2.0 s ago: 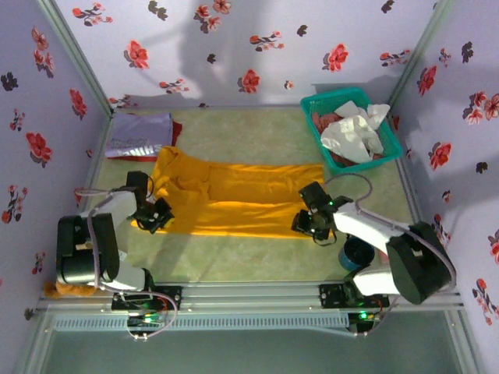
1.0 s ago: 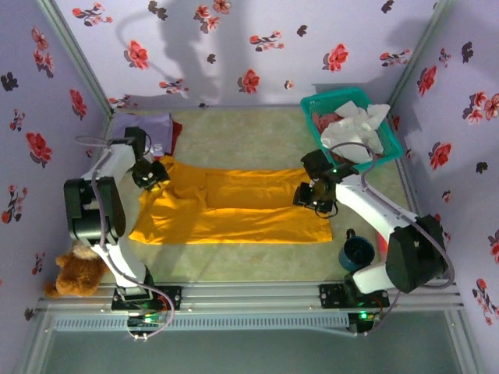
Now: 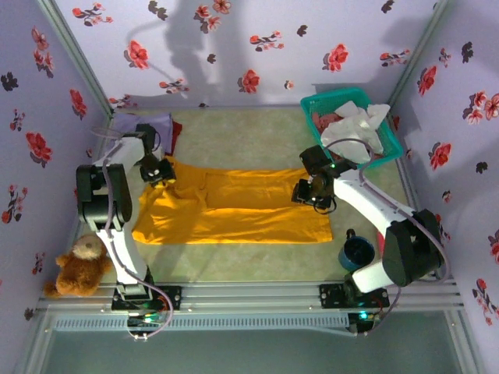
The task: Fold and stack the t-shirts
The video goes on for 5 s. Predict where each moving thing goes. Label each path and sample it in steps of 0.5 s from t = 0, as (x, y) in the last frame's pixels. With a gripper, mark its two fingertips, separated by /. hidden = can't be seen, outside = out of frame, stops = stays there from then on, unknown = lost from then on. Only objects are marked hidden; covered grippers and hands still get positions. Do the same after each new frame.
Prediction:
robot's left gripper: (165, 185)/(173, 182) (166, 188)/(176, 186) (172, 189)/(179, 187) (175, 180)/(175, 180) (178, 176)/(178, 176) (181, 175)/(182, 175) (176, 179)/(176, 179) stops
robot's right gripper: (298, 200)/(312, 204) (298, 200)/(312, 204) (299, 200)/(313, 205) (301, 201)/(315, 205) (302, 201)/(316, 206) (246, 189)/(258, 194) (207, 186)/(215, 191) (203, 188)/(208, 192) (202, 190)/(207, 193) (208, 190)/(208, 190) (212, 186)/(213, 186)

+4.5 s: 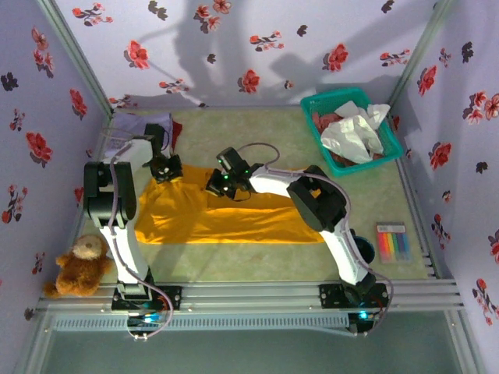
robot's left gripper: (179, 178)/(180, 178) (179, 180)/(180, 179) (170, 177)/(179, 172) (158, 178)/(164, 175) (160, 184)/(166, 181) (163, 184)/(163, 184) (163, 170)/(163, 170) (174, 144)/(175, 144) (174, 142)/(174, 142) (172, 147)/(172, 147) (172, 147)/(172, 147)
robot's right gripper: (208, 190)/(208, 190) (212, 186)/(212, 186) (214, 186)/(222, 190) (215, 185)/(224, 189) (211, 192)/(220, 196) (204, 199)/(213, 203) (200, 210)/(209, 214) (200, 210)/(208, 214) (201, 200)/(211, 204) (268, 150)/(280, 156) (305, 166)/(316, 170)

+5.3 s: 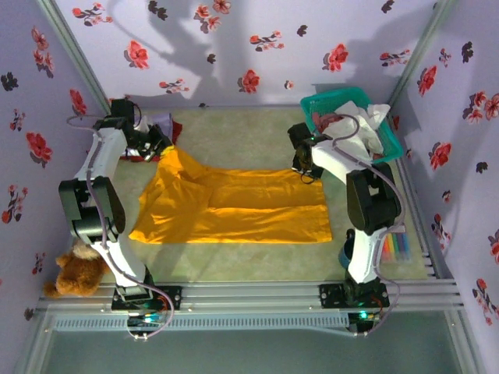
robot's left gripper: (172, 148)/(172, 148) (172, 149)/(172, 148) (172, 149)/(172, 149) (171, 148)/(172, 147) (163, 149)/(164, 148) (157, 158)/(157, 157) (156, 164)/(156, 164) (156, 177)/(156, 177) (157, 186)/(157, 186) stops
robot's right gripper: (304, 170)/(313, 173) (300, 166)/(308, 168) (303, 169)/(305, 169) (307, 166)/(307, 166) (311, 172)/(311, 172) (305, 184)/(306, 184) (308, 189)/(308, 189) (311, 187)/(312, 187) (291, 190)/(299, 189) (308, 201)/(317, 201) (307, 195)/(316, 196)

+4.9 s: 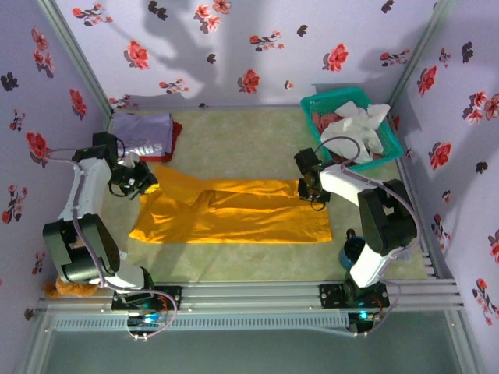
robot's left gripper: (157, 186)/(157, 186) (157, 186)/(157, 186) (157, 186)/(157, 186) (155, 181)/(155, 181) (151, 178)/(152, 178) (153, 186)/(153, 186) (153, 189)/(154, 189) (153, 195)/(154, 194) (156, 222)/(156, 221) (151, 199)/(152, 199) (155, 190)/(155, 190)
robot's right gripper: (307, 196)/(316, 198) (307, 190)/(315, 191) (309, 184)/(314, 184) (315, 184)/(316, 184) (324, 191)/(324, 191) (322, 193)/(323, 193) (318, 197)/(329, 197) (306, 193)/(313, 193) (307, 196)/(313, 196) (252, 191)/(259, 190) (197, 207)/(203, 206)

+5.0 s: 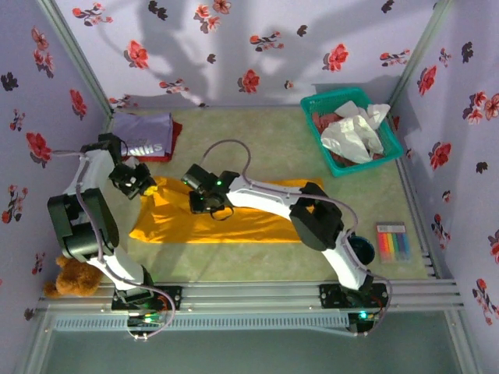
robot's left gripper: (155, 190)/(155, 190) (157, 190)/(157, 189) (157, 190)/(157, 189) (157, 192)/(158, 192) (157, 193)/(158, 193) (156, 192)/(156, 192) (155, 204)/(155, 204) (161, 229)/(161, 229) (163, 234)/(165, 231) (158, 237)/(165, 226) (167, 209)/(167, 208)
robot's right gripper: (197, 207)/(203, 206) (190, 208)/(196, 208) (188, 211)/(195, 210) (189, 215)/(195, 214) (193, 211)/(194, 210) (200, 212)/(200, 212) (206, 219)/(206, 219) (211, 228)/(211, 228) (210, 226)/(216, 224) (234, 194)/(242, 193) (271, 204)/(279, 204)

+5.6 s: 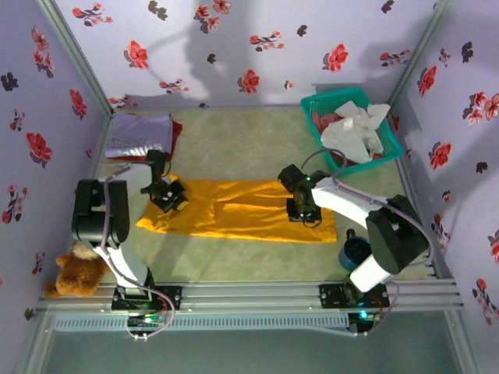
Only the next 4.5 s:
orange t-shirt: (240, 209) (248, 202) (255, 195) (261, 190) (260, 192) (254, 198) (254, 199) (254, 199) (250, 199) (236, 198)
robot's left gripper: (186, 206)/(186, 206) (211, 184)/(211, 184) (219, 149)/(220, 149) (215, 171)/(215, 171) (215, 171)/(215, 171) (221, 149)/(222, 149) (221, 152)/(221, 152) (223, 163)/(223, 163) (229, 161)/(229, 161) (244, 157)/(244, 157)
robot's right gripper: (297, 219)/(304, 219) (300, 217)/(309, 218) (295, 217)/(303, 219) (302, 223)/(303, 223) (298, 230)/(298, 230) (241, 240)/(245, 240) (250, 223)/(257, 223) (277, 235)/(278, 235) (260, 235)/(261, 235) (227, 238)/(228, 238)

